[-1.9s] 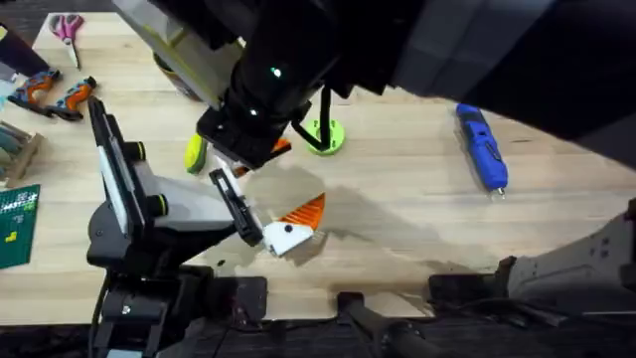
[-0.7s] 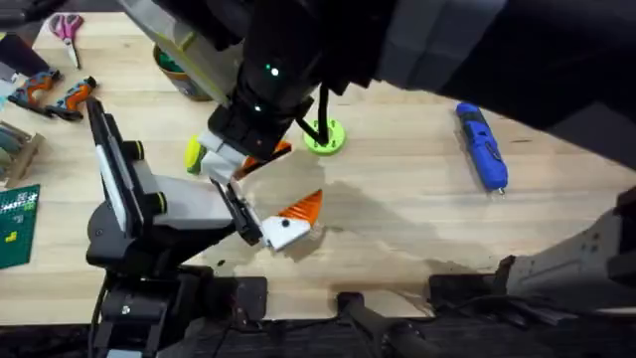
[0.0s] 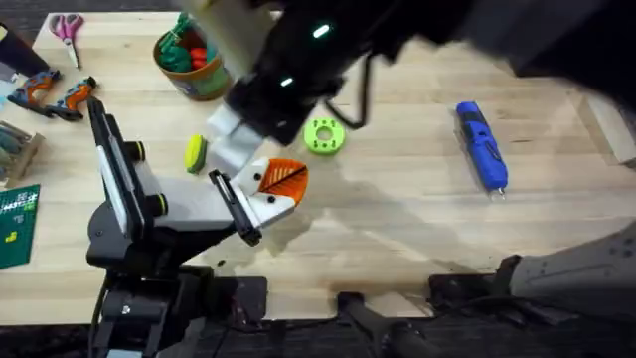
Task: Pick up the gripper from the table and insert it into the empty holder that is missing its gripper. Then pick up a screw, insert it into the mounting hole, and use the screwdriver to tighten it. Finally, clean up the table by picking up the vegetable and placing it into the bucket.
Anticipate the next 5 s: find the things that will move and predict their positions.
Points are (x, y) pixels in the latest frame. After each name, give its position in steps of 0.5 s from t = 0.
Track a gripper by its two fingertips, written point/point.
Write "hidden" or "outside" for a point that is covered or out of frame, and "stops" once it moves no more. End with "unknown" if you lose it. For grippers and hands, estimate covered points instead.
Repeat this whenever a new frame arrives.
blue electric screwdriver: (482, 148) (482, 148) (482, 148) (482, 148) (482, 148) (482, 148) (481, 148) (479, 146) (481, 144) (491, 100) (494, 88)
robot's right gripper: (235, 149)/(276, 99) (324, 120)/(381, 80) (404, 127)/(464, 111) (447, 149)/(497, 142) (463, 142)/(507, 129) (455, 140)/(496, 126) (451, 141)/(491, 136) (473, 136)/(473, 136) (472, 138)/(472, 138) (478, 78)/(478, 78) (494, 57)/(494, 57)

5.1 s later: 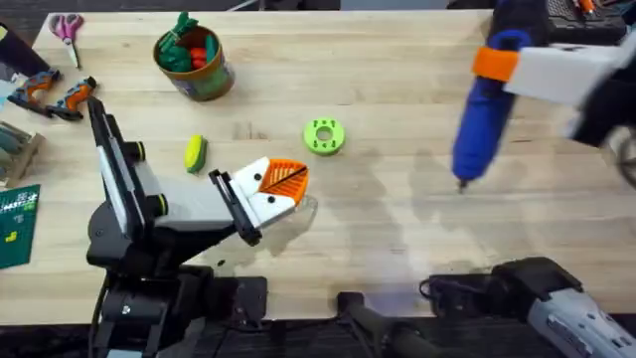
blue electric screwdriver: (494, 87) (369, 69) (264, 57) (241, 69) (228, 82) (223, 85) (222, 85) (220, 86) (217, 88) (215, 90) (212, 90)
robot's right gripper: (482, 54)/(482, 54) (350, 15)/(350, 15) (231, 31)/(231, 31) (210, 55)/(210, 55) (205, 94)/(205, 94) (201, 100)/(201, 100) (201, 97)/(201, 97) (197, 98)/(197, 98) stops

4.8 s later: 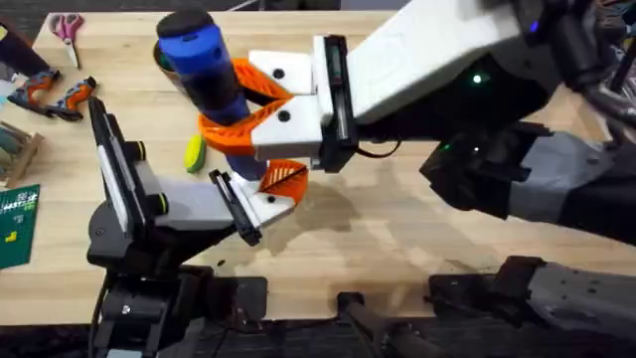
blue electric screwdriver: (214, 92) (209, 87) (223, 50) (361, 40) (397, 24) (401, 63) (401, 83) (399, 79) stops
small black screw: hidden (257, 177) (257, 177) (257, 177) (257, 177) (257, 177) (257, 177) (256, 174) (244, 163) (187, 151) (124, 150)
robot's left gripper: (308, 171)/(308, 171) (308, 171)/(308, 171) (308, 171)/(308, 171) (308, 171)/(308, 171) (308, 171)/(308, 171) (308, 171)/(308, 171) (308, 171)/(308, 171) (308, 171)/(308, 171) (293, 148)/(325, 194) (252, 146)/(298, 169) (172, 128)/(239, 136)
robot's right gripper: (197, 102)/(197, 102) (192, 96)/(192, 96) (186, 30)/(186, 30) (341, 16)/(341, 16) (396, 30)/(396, 30) (391, 76)/(391, 76) (390, 96)/(389, 75) (394, 94)/(410, 51) (413, 82)/(458, 71) (440, 99)/(488, 101) (443, 103)/(491, 107)

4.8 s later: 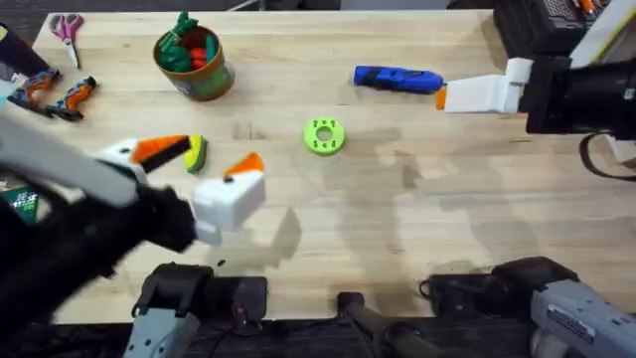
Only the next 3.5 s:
yellow and green toy corn: (196, 153) (196, 153) (196, 153) (195, 155) (195, 157) (194, 160) (185, 117) (171, 44)
robot's left gripper: (196, 143)/(257, 155) (167, 121)/(231, 128) (162, 133)/(215, 130) (174, 135)/(220, 132) (182, 152)/(224, 147) (199, 148)/(199, 148) (202, 134)/(202, 134) (168, 14)/(168, 14)
robot's right gripper: (443, 101)/(492, 105) (443, 125)/(492, 128) (461, 154)/(514, 155) (486, 164)/(544, 163) stops

